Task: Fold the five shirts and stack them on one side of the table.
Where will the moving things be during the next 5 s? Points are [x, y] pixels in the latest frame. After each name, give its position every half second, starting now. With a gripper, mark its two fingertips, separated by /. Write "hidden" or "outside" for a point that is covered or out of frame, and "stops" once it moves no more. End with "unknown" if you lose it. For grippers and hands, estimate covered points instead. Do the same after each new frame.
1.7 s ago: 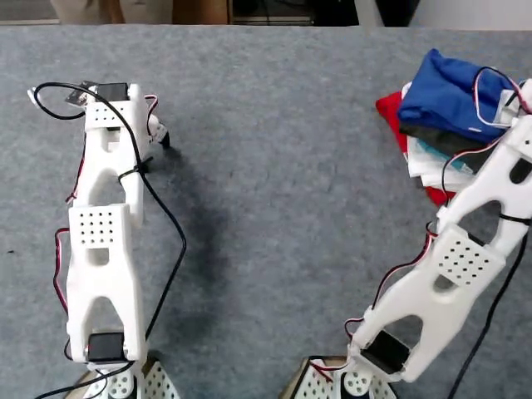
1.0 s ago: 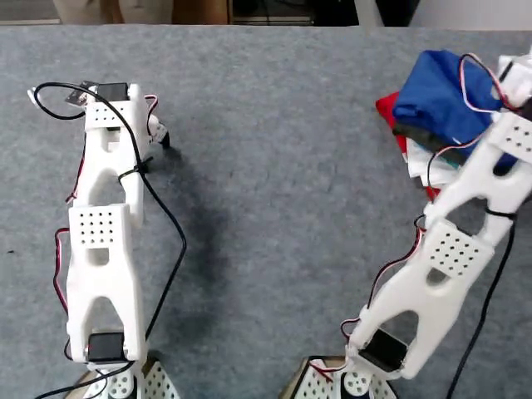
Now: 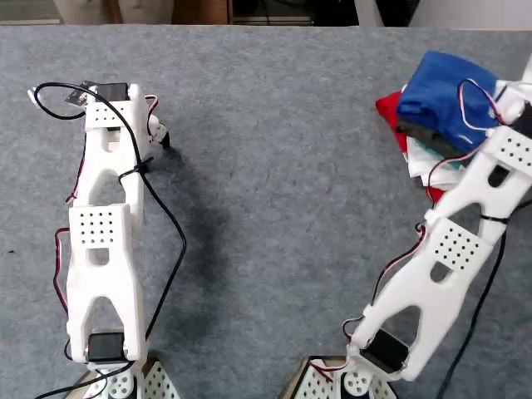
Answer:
left gripper: [139, 164]/[148, 169] [139, 164]/[148, 169] [139, 164]/[148, 169] [139, 164]/[148, 169] [139, 164]/[148, 169] [139, 164]/[148, 169] [140, 163]/[149, 168] [142, 162]/[150, 166] [147, 161]/[155, 165] [137, 149]/[146, 151] [115, 138]/[124, 139]
right gripper: [504, 132]/[512, 136] [478, 135]/[487, 139] [484, 144]/[492, 148] [510, 157]/[518, 162] outside [518, 146]/[526, 151] [514, 144]/[522, 148] [507, 139]/[515, 144] [500, 133]/[509, 137] [495, 128]/[504, 132] [466, 147]/[476, 150]

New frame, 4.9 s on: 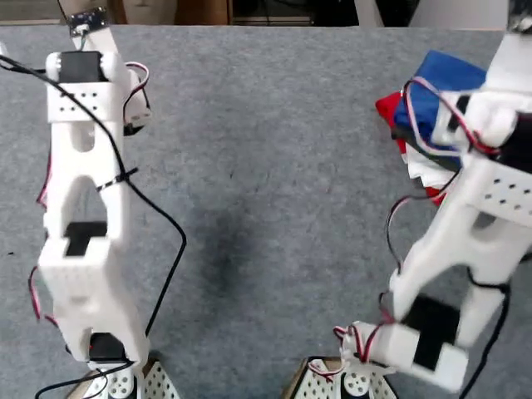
left gripper: [115, 129]/[124, 130] [116, 175]/[125, 175] [118, 221]/[127, 220] [120, 267]/[128, 265] [119, 269]/[127, 267] [118, 270]/[126, 268] [119, 275]/[127, 273] stops
right gripper: [472, 138]/[482, 141] [442, 182]/[451, 185] [412, 227]/[421, 228] [382, 271]/[390, 272] [379, 277]/[387, 278] [377, 283]/[385, 283] stops

